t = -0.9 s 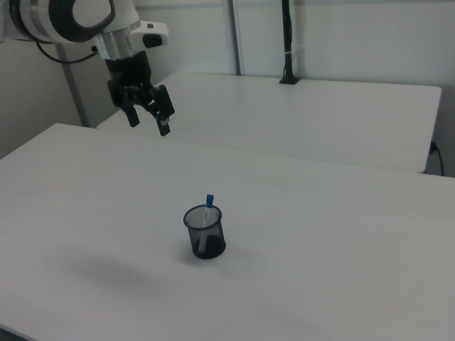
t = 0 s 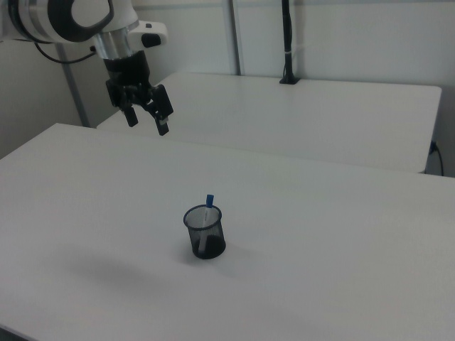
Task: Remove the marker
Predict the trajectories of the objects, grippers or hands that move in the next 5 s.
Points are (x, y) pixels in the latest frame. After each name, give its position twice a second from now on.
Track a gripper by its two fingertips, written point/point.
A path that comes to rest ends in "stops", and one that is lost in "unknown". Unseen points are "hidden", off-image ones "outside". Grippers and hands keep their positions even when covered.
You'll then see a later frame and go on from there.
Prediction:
white marker with blue cap: (206, 223) (206, 223) (206, 223) (206, 223) (206, 223) (206, 223) (206, 223) (205, 223) (200, 217) (189, 200) (178, 184)
gripper: (164, 133)/(136, 125) (165, 133)/(136, 125) (169, 133)/(136, 129) (192, 151)/(159, 153) (206, 176)/(180, 177) (213, 188)/(190, 187) (217, 194)/(195, 192) (215, 199)/(202, 197) (213, 198)/(207, 198) (212, 193)/(207, 192) (202, 166)/(196, 166)

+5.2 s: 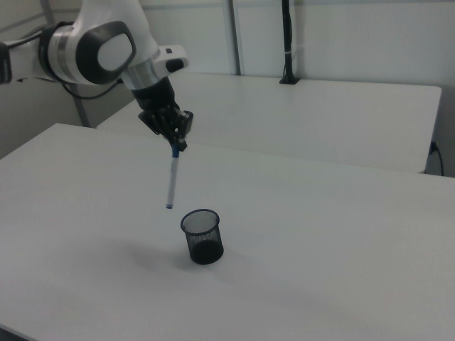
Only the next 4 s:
white marker with blue cap: (173, 175) (140, 201) (126, 215) (130, 221) (131, 222) stops
gripper: (185, 149)/(179, 148) (140, 175)/(136, 173) (141, 192)/(138, 190) (145, 195)/(139, 191) (151, 187)/(134, 176) (141, 155)/(125, 145) (134, 143)/(113, 134) (137, 140)/(110, 134) (145, 135)/(118, 129)

